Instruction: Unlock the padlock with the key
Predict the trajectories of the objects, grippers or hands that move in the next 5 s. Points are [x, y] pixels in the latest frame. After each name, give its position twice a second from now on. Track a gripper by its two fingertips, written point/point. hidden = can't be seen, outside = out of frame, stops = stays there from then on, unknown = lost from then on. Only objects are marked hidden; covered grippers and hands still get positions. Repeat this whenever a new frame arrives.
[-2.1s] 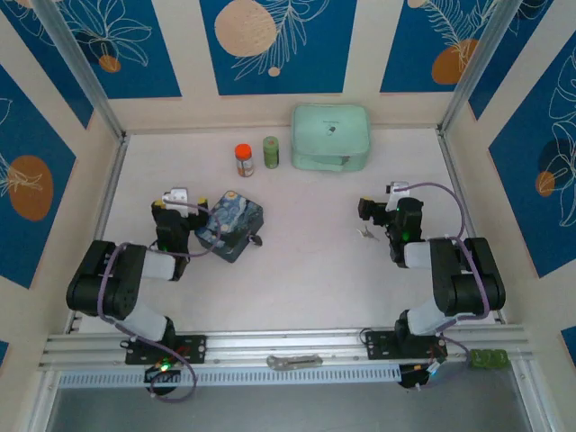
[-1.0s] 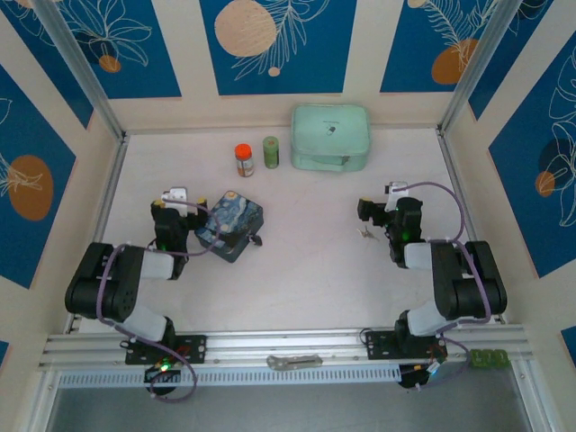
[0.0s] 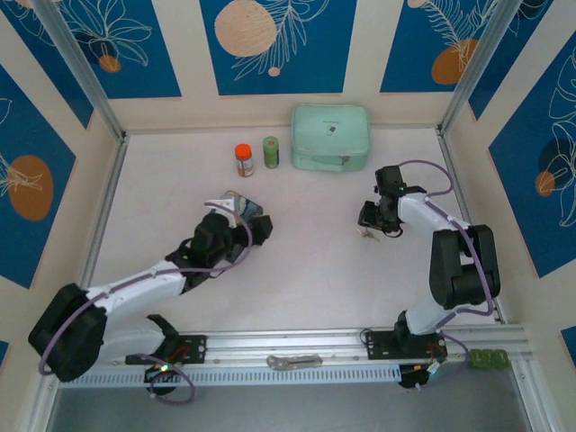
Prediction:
silver keys on a ring: [367, 233] [367, 233] hidden hidden hidden hidden [320, 233] [327, 242] [336, 253] stops
robot's left gripper: [240, 218]/[267, 217] [264, 217]/[291, 218] [274, 216]/[299, 215] [294, 225]/[311, 213] [308, 228]/[317, 212] [311, 226]/[319, 210] [309, 222]/[319, 208] [301, 221]/[315, 210] [294, 225]/[310, 214] [290, 222]/[308, 212] [288, 222]/[306, 212]
robot's right gripper: [365, 223]/[377, 226] [365, 231]/[375, 234] [359, 226]/[359, 226] [327, 229]/[327, 229] [318, 222]/[318, 222] [314, 223]/[314, 223] [321, 229]/[322, 229] [327, 233]/[327, 233] [337, 246]/[347, 250] [332, 240]/[344, 240] [332, 249]/[343, 248]

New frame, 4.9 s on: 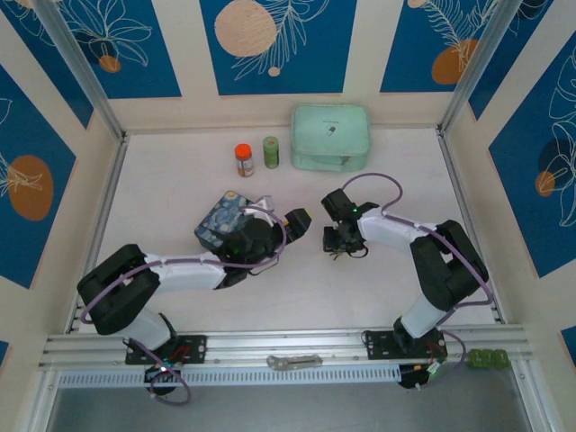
silver keys on a ring: [337, 253] [337, 255] [333, 255] [328, 244] [325, 238] [325, 236] [324, 224] [328, 221] [328, 223] [325, 223] [330, 225]
robot's left gripper: [289, 222]/[306, 212] [286, 221]/[304, 212] [291, 228]/[308, 217] [308, 237]/[322, 225] [317, 233]/[322, 227] [320, 229]/[320, 229] [320, 220]/[320, 220] [323, 214]/[323, 214] [322, 212]/[322, 212] [320, 211]/[320, 211] [263, 218]/[284, 213]
robot's right gripper: [332, 247]/[343, 247] [337, 249]/[340, 249] [335, 249]/[335, 249] [331, 243]/[331, 243] [329, 233]/[329, 233] [330, 232]/[331, 232] [336, 211]/[348, 217] [335, 210]/[341, 211] [328, 216]/[331, 216] [327, 216]/[327, 216] [335, 222]/[335, 222]

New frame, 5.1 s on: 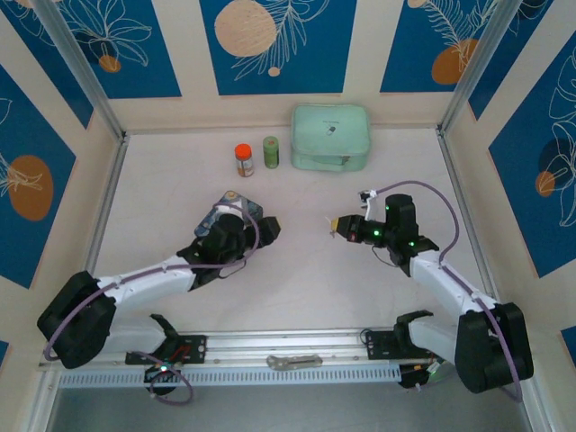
Starry Night tin box: [229, 226] [229, 226] [229, 225] [227, 224] [231, 220] [270, 214] [285, 212] [293, 211] [297, 211] stops
small black padlock: hidden hidden hidden hidden hidden [289, 230] [294, 228] [300, 225] [304, 223] stops
silver keys on a ring: [331, 226] [330, 226] [328, 227] [328, 229] [328, 233] [318, 240] stops
robot's left gripper: [255, 227]/[276, 222] [254, 244]/[274, 238] [251, 249]/[267, 242] [251, 241]/[265, 234] [256, 233]/[256, 233] [284, 235]/[284, 235] [301, 229]/[301, 229] [304, 225]/[304, 225] stops
robot's right gripper: [334, 223]/[334, 223] [329, 222]/[329, 222] [329, 222]/[329, 222] [330, 223]/[330, 223] [330, 226]/[330, 226] [321, 236]/[321, 236] [316, 242]/[316, 242] [325, 241]/[325, 241] [324, 239]/[324, 239] stops

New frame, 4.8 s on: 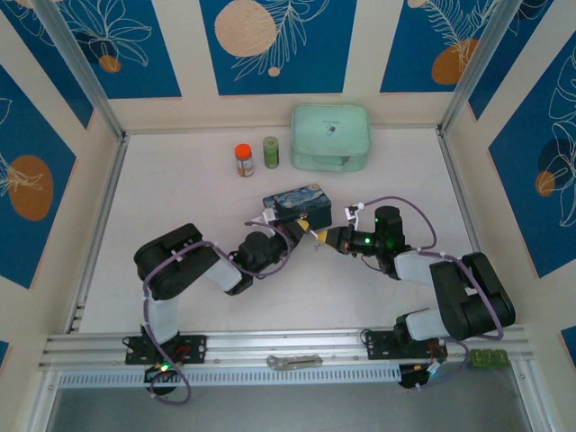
silver keys on a ring: [316, 239] [317, 239] [317, 239] [316, 236] [316, 233] [313, 229] [314, 228] [315, 229] [317, 230] [317, 230] [312, 226]
robot's right gripper: [320, 236]/[320, 236] [321, 236]/[321, 236] [321, 236]/[321, 236] [320, 234]/[320, 234] [320, 229]/[320, 229] [316, 224]/[316, 224] [316, 226]/[316, 226] [319, 224]/[319, 224] [321, 226]/[321, 226] [323, 226]/[323, 226] [318, 221]/[318, 221]

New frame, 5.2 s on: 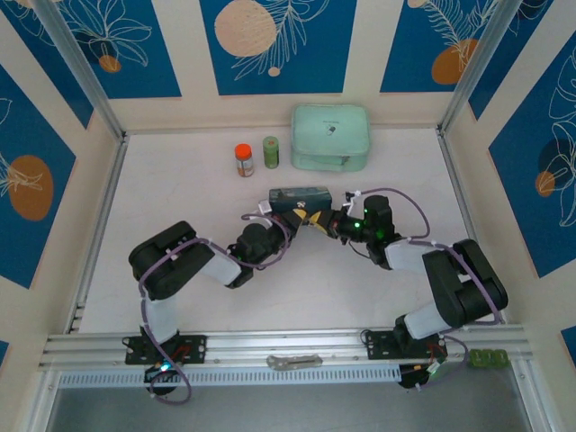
Starry Night tin box: [301, 204] [298, 201] [301, 200] [301, 200] [300, 200] [302, 206] [304, 210] [302, 212] [300, 216] stops
small black padlock: [302, 212] [299, 212] [301, 210] [303, 211] [303, 215] [304, 216] [303, 222] [300, 230] [296, 237] [294, 242] [293, 242]
silver keys on a ring: [310, 223] [307, 222] [308, 222] [309, 224] [311, 228] [312, 230] [310, 236] [307, 244] [305, 252] [304, 256] [303, 257]
robot's left gripper: [304, 215]/[304, 215] [300, 215]/[300, 215] [304, 214]/[304, 214] [299, 216]/[299, 216] [303, 220]/[303, 220] [306, 218]/[306, 218] [305, 222]/[305, 222] [301, 232]/[301, 232] [299, 237]/[299, 236] [292, 244]/[294, 243] [273, 240]/[286, 232]
robot's right gripper: [313, 218]/[313, 218] [309, 218]/[309, 218] [311, 220]/[311, 220] [305, 222]/[305, 222] [310, 222]/[308, 233] [332, 214]/[333, 228] [324, 229]/[335, 231] [308, 249]/[317, 243] [305, 241]/[315, 234] [313, 227]/[325, 223] [310, 232]/[322, 228]

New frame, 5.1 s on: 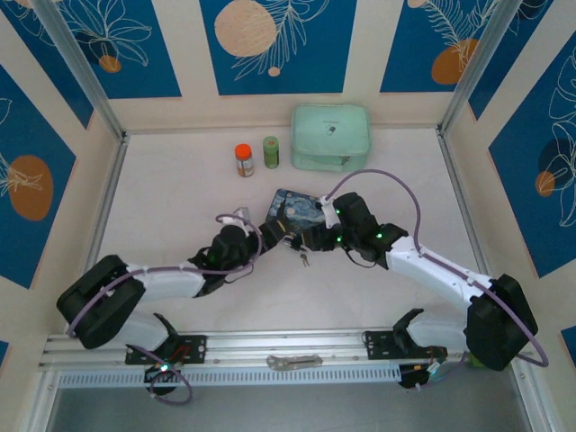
Starry Night tin box: [300, 219] [300, 219] [300, 218] [300, 216] [300, 212] [303, 212] [308, 212] stops
small black padlock: [293, 242] hidden hidden hidden hidden hidden hidden [285, 238] [309, 235] [350, 219] [374, 216]
silver keys on a ring: [303, 257] [303, 257] [303, 257] hidden hidden hidden hidden hidden [312, 247] [348, 231] [370, 229]
robot's left gripper: [267, 235]/[280, 226] [241, 223]/[253, 210] [239, 231]/[250, 218] [240, 230]/[251, 217] [252, 210]/[265, 198] [266, 212]/[275, 201] [274, 217]/[281, 209] [258, 218]/[268, 205] [242, 208]/[258, 195] [245, 214]/[261, 201] [244, 215]/[261, 202]
robot's right gripper: [307, 235]/[319, 231] [284, 251]/[296, 243] [292, 254]/[302, 246] [294, 244]/[297, 241] [294, 238]/[294, 238] [289, 235]/[289, 235] [282, 234]/[283, 233] [285, 236]/[285, 236] [309, 240]/[309, 240] [355, 216]/[355, 216] [375, 221]/[375, 221]

